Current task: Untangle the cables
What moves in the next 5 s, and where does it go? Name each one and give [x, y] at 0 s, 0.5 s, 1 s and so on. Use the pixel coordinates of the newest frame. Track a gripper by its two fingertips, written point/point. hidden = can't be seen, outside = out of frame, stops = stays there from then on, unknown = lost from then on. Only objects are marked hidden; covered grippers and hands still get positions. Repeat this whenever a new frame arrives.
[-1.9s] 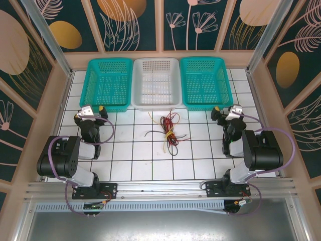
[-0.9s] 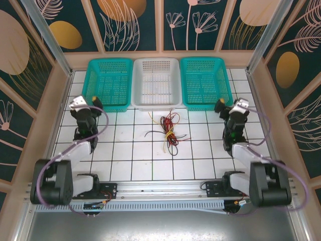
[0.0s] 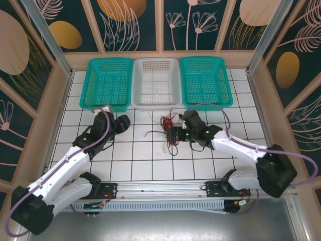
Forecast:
yellow cable: [168, 135] [166, 133] [163, 132] [160, 130] [156, 128] [152, 126] [145, 119] [137, 110] [134, 107] [135, 109] [136, 110]
yellow cable: [164, 126] [162, 124] [160, 123] [157, 121] [153, 117] [148, 113] [138, 107] [126, 99] [121, 96] [122, 98] [123, 99]
red cable: [171, 131] [169, 129] [166, 127] [164, 124] [159, 120] [155, 117] [146, 110] [135, 102] [131, 100] [132, 101] [133, 103]
black cable: [168, 135] [165, 133] [163, 132] [160, 130] [155, 127] [151, 124] [144, 118] [135, 110] [132, 107] [133, 109] [133, 110]
robot's left gripper: [116, 123]/[126, 118] [129, 121]/[139, 117] [141, 121]/[153, 116] [147, 123]/[159, 118] [149, 115]/[156, 111] [155, 116]/[157, 114] [141, 103]/[142, 103] [129, 97]/[130, 96] [128, 97]/[129, 96] [128, 97]/[129, 97] [132, 102]/[133, 101]
robot's right gripper: [169, 134]/[182, 134] [168, 139]/[176, 138] [168, 137]/[170, 137] [158, 133]/[159, 132] [156, 134]/[157, 133] [154, 132]/[155, 131] [156, 125]/[169, 119] [136, 126]/[141, 124] [133, 121]/[138, 120] [135, 119]/[137, 119] [142, 112]/[142, 112]

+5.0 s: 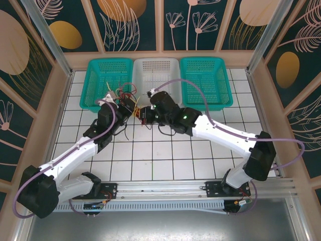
yellow cable: [136, 110] [135, 106] [135, 101] [132, 98] [131, 97] [146, 99] [140, 107] [135, 110] [141, 109] [147, 107] [149, 106]
yellow cable: [123, 99] [121, 93] [119, 86] [116, 82] [114, 88] [113, 100] [111, 105] [115, 102] [122, 96] [129, 90] [131, 87]
red cable: [133, 103] [132, 96] [131, 88] [128, 82] [125, 88] [124, 101] [121, 105] [125, 104] [132, 100] [139, 96] [141, 93]
black cable: [133, 110] [134, 104] [135, 97] [133, 92] [129, 97] [128, 108] [126, 113] [127, 113] [133, 109] [138, 105] [140, 102]
robot's left gripper: [132, 101]/[132, 100] [147, 102]/[147, 102] [145, 91]/[145, 91] [123, 78]/[123, 77] [121, 85]/[121, 85] [120, 97]/[121, 96] [116, 101]/[117, 100] [128, 94]/[128, 94] [139, 87]/[140, 86] stops
robot's right gripper: [141, 113]/[141, 113] [164, 93]/[164, 93] [157, 118]/[157, 118] [145, 136]/[145, 136] [141, 120]/[141, 120] [184, 77]/[184, 77] [247, 79]/[247, 79] [177, 99]/[187, 98] [162, 111]/[168, 109] [162, 112]/[165, 111] [163, 117]/[166, 116]

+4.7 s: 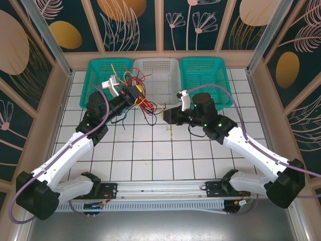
yellow cable: [149, 106] [150, 104] [155, 98] [150, 102] [161, 90] [192, 71] [195, 78] [181, 86] [175, 90] [174, 91] [173, 100]
yellow cable: [131, 88] [132, 87] [138, 84] [131, 74] [112, 79] [104, 93] [136, 119] [148, 132] stops
red cable: [141, 94] [142, 93] [148, 92] [144, 83] [126, 83] [116, 95] [144, 124] [160, 134] stops
black cable: [140, 103] [141, 102] [146, 102] [144, 95] [128, 94] [118, 104] [142, 132] [152, 137] stops
robot's left gripper: [140, 87]/[141, 87] [140, 85]/[140, 85] [150, 89]/[150, 88] [145, 74]/[145, 74] [110, 73]/[111, 73] [112, 90]/[113, 89] [141, 118]/[142, 117] [140, 127]/[153, 122] [130, 105]/[148, 106] [133, 111]/[150, 117] [144, 107]/[155, 104]
robot's right gripper: [162, 114]/[167, 112] [166, 116]/[166, 116] [182, 91]/[182, 91] [167, 116]/[167, 116] [171, 123]/[171, 123] [209, 83]/[209, 83] [209, 82]/[209, 82] [198, 89]/[199, 89] [194, 92]/[194, 92] [194, 93]/[194, 93] [191, 111]/[191, 111]

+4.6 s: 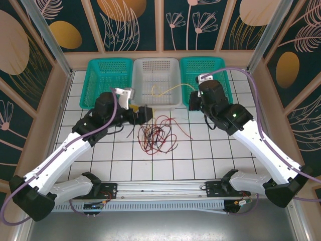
yellow cable: [174, 91] [173, 102] [172, 112] [169, 107] [163, 101] [158, 103] [156, 102] [143, 90] [123, 88] [111, 73] [111, 67]
black cable: [154, 133] [153, 135] [151, 136] [149, 139] [146, 143] stops
robot's left gripper: [138, 108]/[153, 110] [134, 103]/[149, 100] [113, 140]/[132, 142] [123, 101]/[141, 98] [137, 97]/[147, 96] [137, 100]/[143, 100] [137, 99]/[137, 99] [110, 61]/[110, 61] [95, 44]/[95, 44] [69, 85]/[82, 69] [79, 122]/[92, 108]
robot's right gripper: [194, 94]/[194, 94] [191, 113]/[191, 113] [186, 116]/[186, 116] [186, 113]/[186, 113] [179, 101]/[179, 101] [175, 101]/[175, 101] [175, 101]/[175, 101] [171, 103]/[171, 103] [143, 113]/[143, 113] [137, 75]/[137, 75] [127, 71]/[127, 71]

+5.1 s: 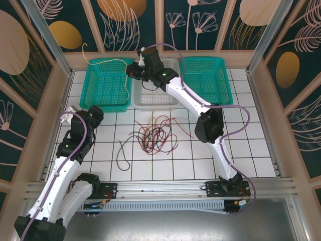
yellow cable: [111, 67] [111, 65] [106, 80] [101, 93] stops
yellow cable: [149, 132] [149, 132] [149, 132] [149, 132] [149, 132] [149, 132] [149, 132] [149, 132] [149, 133] [148, 130] [150, 122]
red cable: [160, 134] [160, 134] [160, 134] [160, 134] [160, 134] [160, 134] [160, 134] [160, 134] [160, 135] [160, 137] [159, 140]
robot's left gripper: [82, 123]/[94, 109] [94, 125]/[105, 112] [93, 116]/[106, 105] [78, 96]/[91, 81] [77, 110]/[83, 101] [116, 138]/[126, 132] [137, 119]/[144, 116] [146, 127]/[153, 125] [151, 127]/[151, 127] [148, 120]/[149, 120] [151, 114]/[151, 114]
robot's right gripper: [126, 71]/[126, 71] [119, 69]/[125, 73] [124, 74]/[132, 78] [145, 83]/[153, 83] [165, 109]/[174, 109] [169, 112]/[177, 113] [176, 111]/[184, 113] [176, 113]/[184, 115] [177, 111]/[185, 113] [164, 116]/[173, 117] [157, 118]/[165, 118]

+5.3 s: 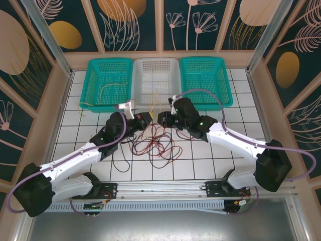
yellow cable: [152, 116] [155, 114] [147, 107] [138, 101] [130, 94] [130, 88] [131, 81] [129, 75] [121, 72] [116, 71] [115, 72]
robot's left gripper: [152, 114]/[152, 114] [143, 106]/[144, 106] [143, 106]/[151, 103] [154, 99]/[156, 99] [79, 63]/[79, 63] [79, 60]/[80, 59] [73, 83]/[77, 72] [118, 86]/[121, 76] [122, 78]/[124, 73] [122, 68]/[122, 68] [115, 70]/[116, 70]
robot's right gripper: [158, 118]/[161, 118] [175, 111]/[175, 111] [176, 111]/[176, 111] [166, 112]/[166, 112] [177, 110]/[177, 109] [170, 115]/[170, 115] [163, 96]/[163, 96] [159, 92]/[159, 92] [154, 97]/[154, 97] [148, 106]/[148, 106] [139, 116]/[143, 113]

